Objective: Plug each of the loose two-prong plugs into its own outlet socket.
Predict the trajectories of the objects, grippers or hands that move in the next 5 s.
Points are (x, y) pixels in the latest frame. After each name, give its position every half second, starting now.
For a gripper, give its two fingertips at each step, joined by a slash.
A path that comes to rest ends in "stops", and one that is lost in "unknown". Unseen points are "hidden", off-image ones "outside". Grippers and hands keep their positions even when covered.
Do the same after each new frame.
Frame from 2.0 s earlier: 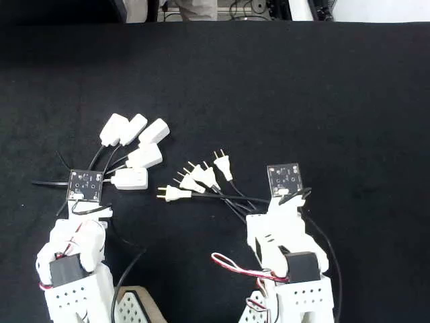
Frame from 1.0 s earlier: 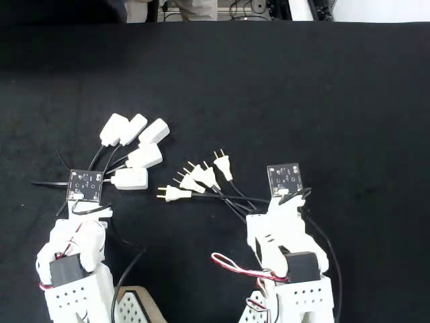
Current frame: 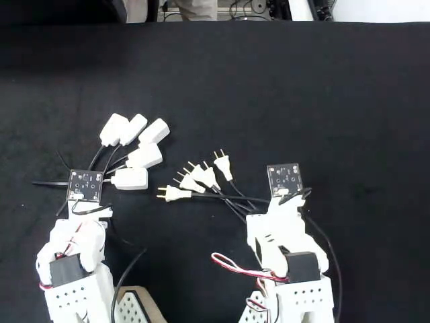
white outlet socket with black cord: (116, 180) (116, 180) (116, 180) (116, 180) (116, 180) (116, 180) (116, 180) (116, 180) (116, 180) (116, 180) (128, 195)
left gripper: (82, 219)/(90, 219) (82, 219)/(90, 219) (82, 219)/(90, 219) (82, 219)/(90, 219) (82, 218)/(90, 219) (91, 217)/(99, 219) (119, 212)/(128, 223) (120, 189)/(138, 215) (124, 165)/(138, 201) (126, 166)/(135, 198) (136, 186)/(140, 209)
right gripper: (274, 214)/(282, 213) (274, 214)/(282, 213) (269, 212)/(277, 211) (271, 198)/(279, 199) (268, 178)/(276, 180) (301, 175)/(309, 181) (302, 176)/(310, 183) (302, 176)/(311, 183) (299, 172)/(312, 182) (294, 164)/(314, 179) (294, 164)/(314, 179)

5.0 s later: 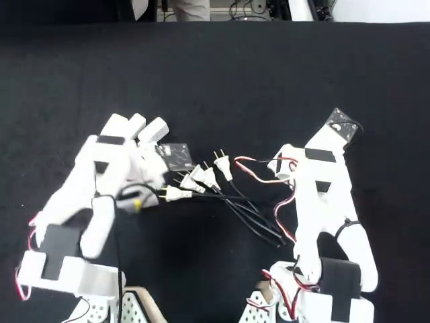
white outlet socket with black cord: (128, 195) (140, 218) (141, 218) (141, 218) (142, 217) stops
white two-prong plug with black cord: (198, 195) (202, 194) (202, 194) (202, 193) (202, 192) (206, 184) (211, 176) (211, 175) (217, 165) (229, 139) (230, 140)
white two-prong plug with black cord: (209, 193) (209, 193) hidden hidden hidden hidden (215, 181) (215, 180) (217, 176) hidden hidden
white two-prong plug with black cord: (214, 188) (214, 188) hidden hidden hidden hidden (224, 178) (224, 178) hidden hidden hidden
white two-prong plug with black cord: (222, 195) (222, 195) hidden hidden hidden hidden (230, 189) (230, 189) hidden (248, 162) hidden
left gripper: (136, 186)/(140, 209) (142, 202)/(162, 217) (134, 201)/(152, 216) (125, 200)/(143, 214) (105, 195)/(130, 202) (93, 199)/(123, 208) (97, 203)/(127, 214) (101, 204)/(130, 216) stops
right gripper: (294, 164)/(314, 179) (294, 164)/(314, 179) (255, 177)/(272, 178) (215, 189)/(230, 178) (187, 201)/(196, 180) (198, 185)/(207, 166) (212, 165)/(224, 147) (213, 156)/(232, 145) (217, 162)/(239, 158) (229, 139)/(251, 136) (211, 136)/(233, 139)

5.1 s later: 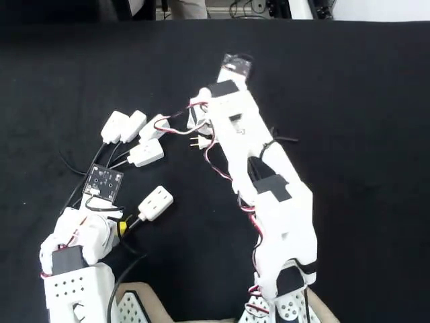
white two-prong plug with black cord: (230, 140) (237, 148) (239, 154) (239, 153) (240, 149) (239, 145) (230, 150) (224, 177) (226, 178) (218, 170) (205, 155)
left gripper: (101, 203)/(131, 215) (101, 203)/(131, 215) (101, 203)/(131, 215) (101, 203)/(131, 215) (101, 203)/(131, 215) (101, 203)/(131, 215) (101, 203)/(131, 215) (102, 203)/(131, 215) (102, 203)/(132, 216) (103, 201)/(133, 213) (103, 196)/(135, 207)
right gripper: (208, 136)/(230, 140) (210, 134)/(231, 143) (216, 136)/(235, 148) (217, 139)/(233, 152) (220, 140)/(231, 151) (221, 142)/(229, 150) (218, 153)/(227, 154) (218, 186)/(225, 179) (220, 189)/(226, 181) (214, 184)/(220, 176) (201, 172)/(208, 166)

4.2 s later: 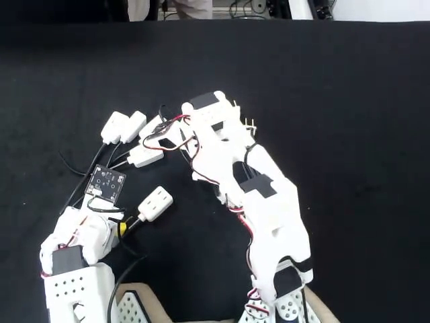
white two-prong plug with black cord: (226, 178) (213, 164) (200, 149) (186, 135) (185, 140) (184, 145) (188, 159) (189, 169) (182, 166) (174, 164) (167, 165)
left gripper: (103, 203)/(132, 216) (103, 199)/(133, 210) (103, 194)/(135, 205) (103, 190)/(137, 199) (117, 179)/(150, 192) (131, 168)/(164, 184) (135, 158)/(173, 171) (129, 156)/(172, 163) (128, 156)/(170, 163) (113, 166)/(153, 172) (88, 182)/(125, 185)
right gripper: (221, 190)/(227, 182) (209, 179)/(215, 172) (196, 168)/(204, 162) (184, 156)/(192, 151) (179, 162)/(188, 157) (174, 168)/(183, 163) (173, 176)/(181, 170) (171, 182)/(179, 175) (167, 184)/(175, 178) (164, 186)/(172, 179) (161, 188)/(169, 181)

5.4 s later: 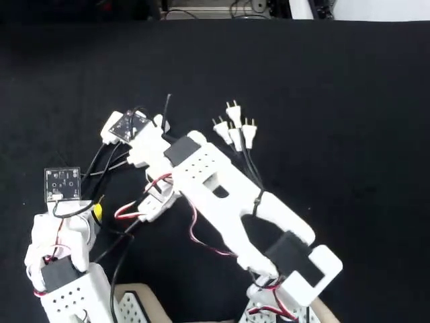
white outlet socket with black cord: (142, 217) (142, 217) (142, 215) (143, 219) (160, 222) (239, 212) (319, 208) (362, 194) (390, 186) stops
white two-prong plug with black cord: (162, 165) (160, 163) (162, 161) (163, 163) (184, 168) (287, 169) (370, 174) hidden hidden hidden hidden
white two-prong plug with black cord: (251, 154) (251, 154) (251, 154) (251, 154) (251, 154) hidden (261, 149) stops
right gripper: (158, 189)/(166, 182) (156, 189)/(164, 182) (155, 187)/(163, 180) (156, 189)/(164, 183) (178, 192)/(186, 186) (275, 187)/(285, 186) (352, 189)/(361, 190) outside outside outside outside

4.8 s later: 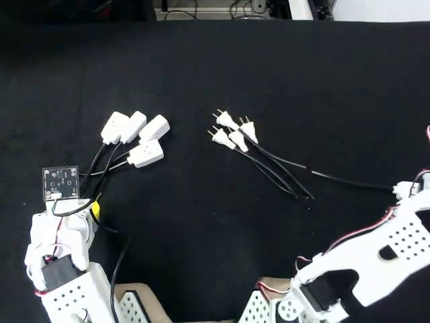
white two-prong plug with black cord: (239, 151) (239, 151) (239, 151) hidden (236, 155) (227, 158) (211, 164) (206, 172) (206, 172) (206, 172) (202, 169)
white two-prong plug with black cord: (244, 134) (244, 134) (244, 134) hidden hidden hidden (223, 140) (223, 140) hidden hidden hidden
right gripper: outside outside (256, 137)/(281, 136) (229, 143)/(253, 137) (213, 150)/(233, 137) (209, 155)/(223, 137) (199, 160)/(207, 139) (195, 157)/(200, 136) (188, 164)/(202, 146) (184, 176)/(207, 170) (184, 171)/(205, 172)

